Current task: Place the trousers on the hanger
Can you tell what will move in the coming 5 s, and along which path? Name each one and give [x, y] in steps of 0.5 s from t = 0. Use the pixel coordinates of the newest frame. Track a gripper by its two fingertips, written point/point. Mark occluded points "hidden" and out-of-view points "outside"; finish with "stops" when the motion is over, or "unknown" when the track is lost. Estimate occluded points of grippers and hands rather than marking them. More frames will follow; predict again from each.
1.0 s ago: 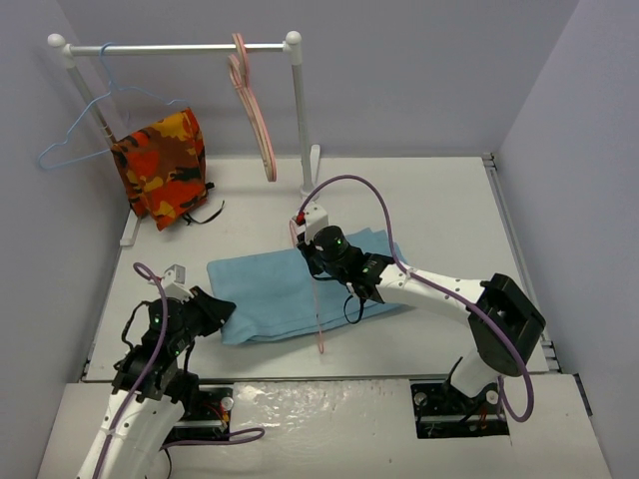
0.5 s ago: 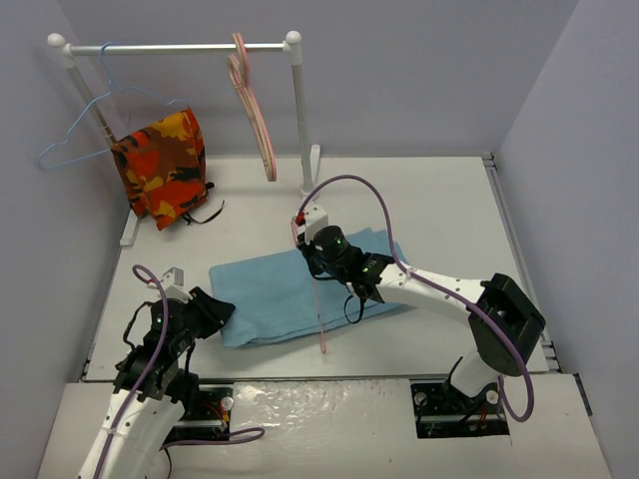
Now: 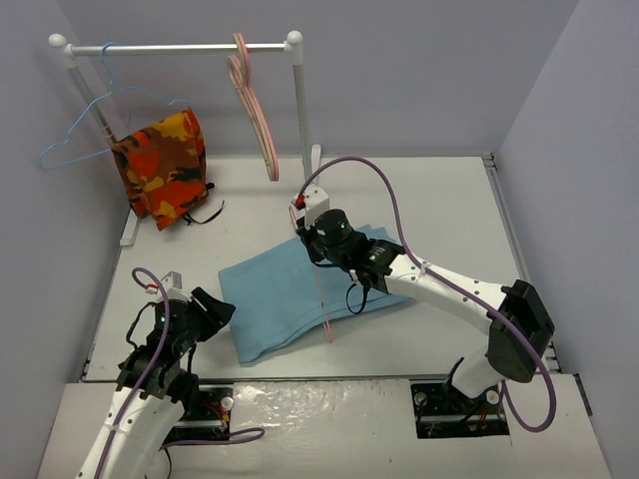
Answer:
light blue folded trousers: [310, 291] [305, 286] [294, 269] [283, 273] [282, 275] [275, 275] [269, 275] [264, 275] [256, 266] [238, 236] [221, 206]
pink wire hanger: [313, 269] [308, 257] [293, 235] [264, 242] [259, 242] [247, 244] [235, 245] [224, 246] [215, 237] [208, 196] [201, 156]
robot's left gripper: [222, 315]/[232, 308] [216, 291]/[233, 281] [203, 230]/[229, 224] [236, 230]/[263, 230] [249, 250]/[271, 250] [254, 254]/[268, 255] [241, 254]/[241, 254] [230, 258]/[230, 258] [217, 248]/[217, 248] [211, 205]/[211, 205] [202, 161]/[202, 161]
robot's right gripper: [300, 238]/[301, 238] [292, 220]/[292, 220] [274, 191]/[274, 191] [250, 193]/[250, 193] [246, 191]/[246, 191] [243, 192]/[244, 192] [234, 194]/[234, 194] [216, 194]/[244, 185] [240, 193]/[282, 178] [348, 181]/[392, 174] [366, 209]/[408, 203]

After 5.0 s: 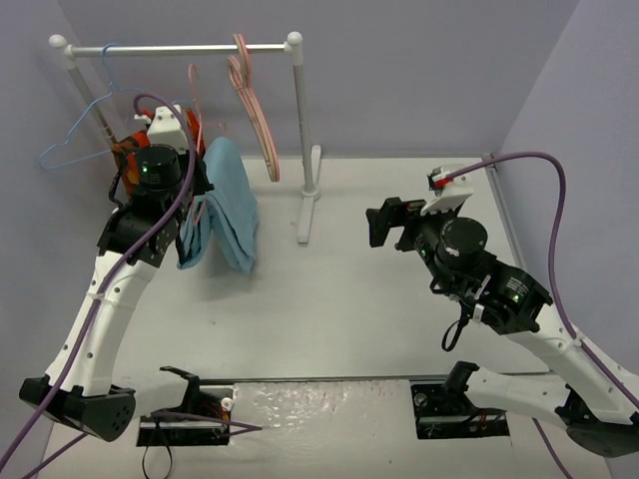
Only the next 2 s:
light blue folded trousers: [221, 206] [220, 153] [227, 167] [227, 156] [226, 159]
pink wire hanger: [201, 156] [194, 103] [201, 123] stops
robot's left gripper: [202, 161]/[202, 161] [195, 112]/[195, 112] [204, 132]/[204, 132] [154, 138]/[194, 131] [146, 265]/[186, 257]
robot's right gripper: [366, 209]/[408, 203] [380, 211]/[423, 207] [383, 215]/[426, 211] [375, 218]/[418, 213] [388, 224]/[432, 222]

